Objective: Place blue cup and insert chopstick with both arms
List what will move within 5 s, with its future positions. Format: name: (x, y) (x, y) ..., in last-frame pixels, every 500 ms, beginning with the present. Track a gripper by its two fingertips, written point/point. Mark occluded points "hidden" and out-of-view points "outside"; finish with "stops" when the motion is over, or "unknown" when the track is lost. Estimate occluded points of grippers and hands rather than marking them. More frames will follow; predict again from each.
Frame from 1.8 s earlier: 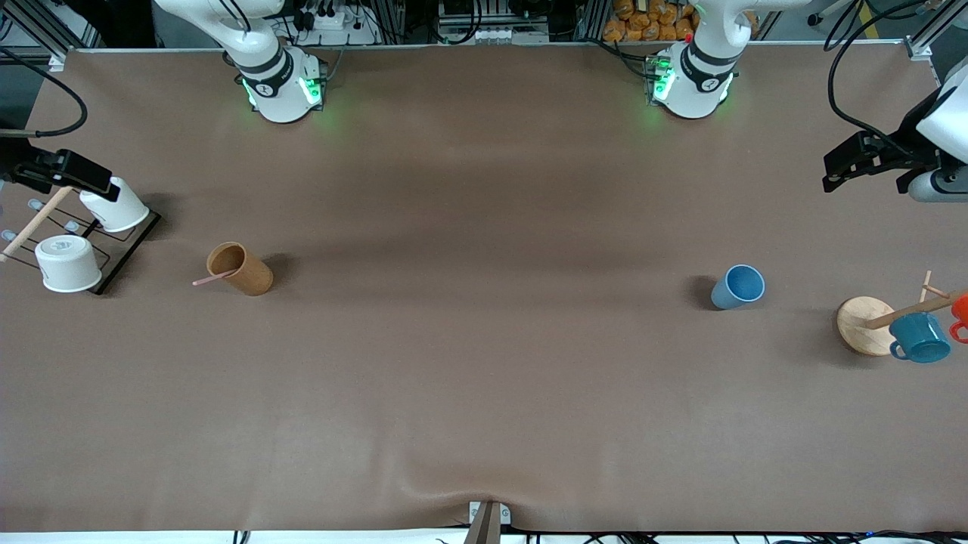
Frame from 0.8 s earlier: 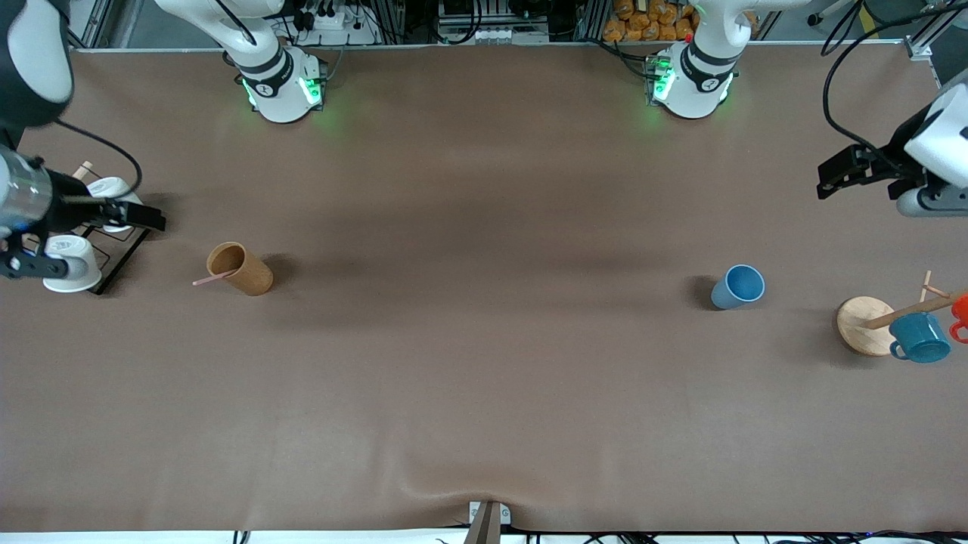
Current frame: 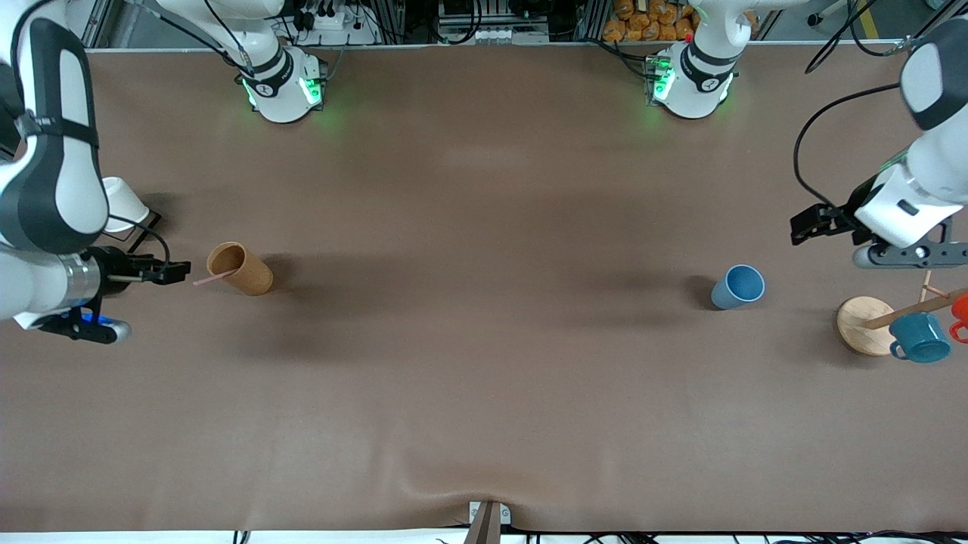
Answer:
blue cup: (738, 287) (738, 287) (738, 287) (738, 287) (738, 287) (736, 288) (726, 287) (674, 271) (588, 246) (523, 230) (482, 231)
pink chopstick: (224, 275) (224, 275) (224, 275) (224, 275) (224, 275) (224, 272) (220, 268) (206, 252) (216, 230) (280, 234) (323, 267)
robot's left gripper: (794, 242)/(850, 241) (772, 258)/(823, 257) (758, 276)/(805, 275) (753, 286)/(797, 284) (743, 287)/(779, 286) (750, 288)/(757, 288) (750, 294)/(752, 294) (702, 274)/(705, 274) (610, 247)/(613, 247) (541, 226)/(543, 226) (496, 222)/(498, 222)
robot's right gripper: (153, 260)/(188, 267) (172, 282)/(198, 287) (186, 283)/(205, 288) (191, 283)/(203, 285) (195, 284)/(198, 285) (194, 281)/(198, 282) (192, 275)/(196, 276) (168, 255)/(172, 256) (157, 221)/(162, 222) (236, 234)/(240, 236) (279, 275)/(282, 278)

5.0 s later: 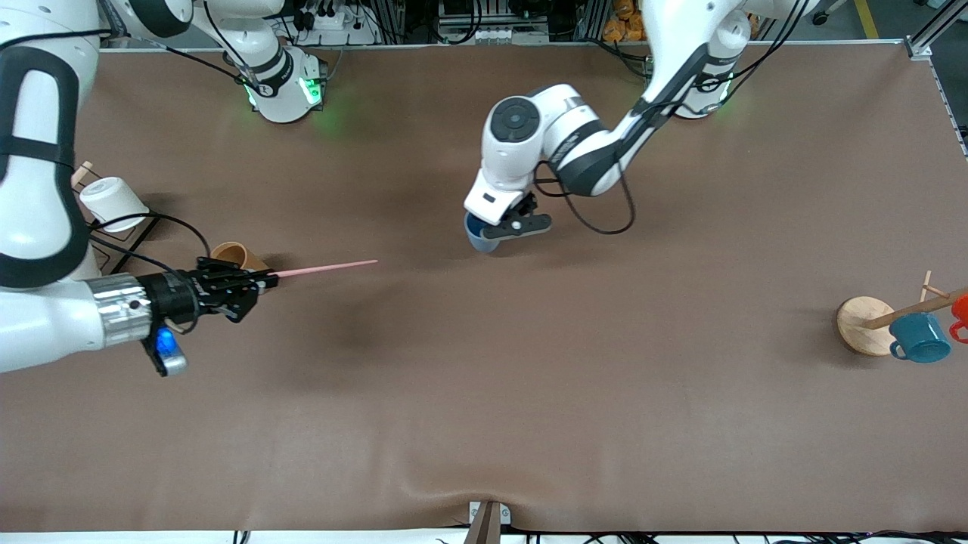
pink chopstick: (322, 267) (330, 264) (339, 260) (357, 253) (386, 240) (418, 230) (437, 232) (444, 230) stops
robot's left gripper: (500, 223)/(502, 222) (483, 226)/(485, 225) (471, 233)/(489, 228) (490, 248)/(531, 230) (553, 255)/(598, 235) (643, 264)/(693, 247) (697, 256)/(751, 241) (751, 242)/(812, 234) (794, 219)/(857, 216) (809, 206)/(870, 204) (810, 194)/(871, 193)
robot's right gripper: (275, 274)/(277, 277) (284, 270)/(287, 273) (286, 268)/(289, 271) (317, 249)/(320, 252) (349, 237)/(352, 241) (384, 229)/(387, 232) (410, 216)/(416, 223) (383, 205)/(406, 236) (260, 216)/(287, 251) (167, 228)/(205, 248) (95, 215)/(147, 220)

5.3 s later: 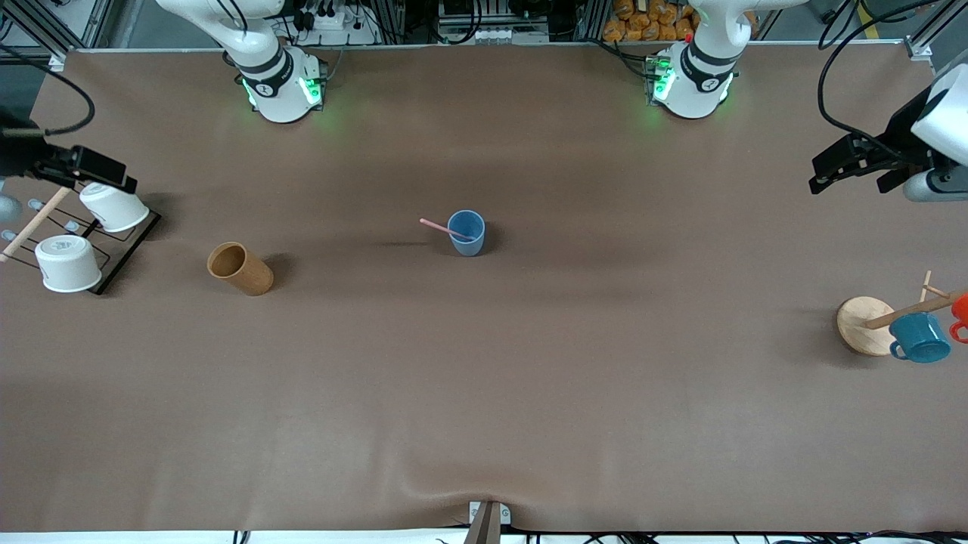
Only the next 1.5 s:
robot's left gripper: (814, 189)/(876, 187) (831, 181)/(894, 178) stops
robot's right gripper: (78, 183)/(134, 188) (57, 183)/(117, 188) (60, 184)/(121, 189) (68, 184)/(129, 188)

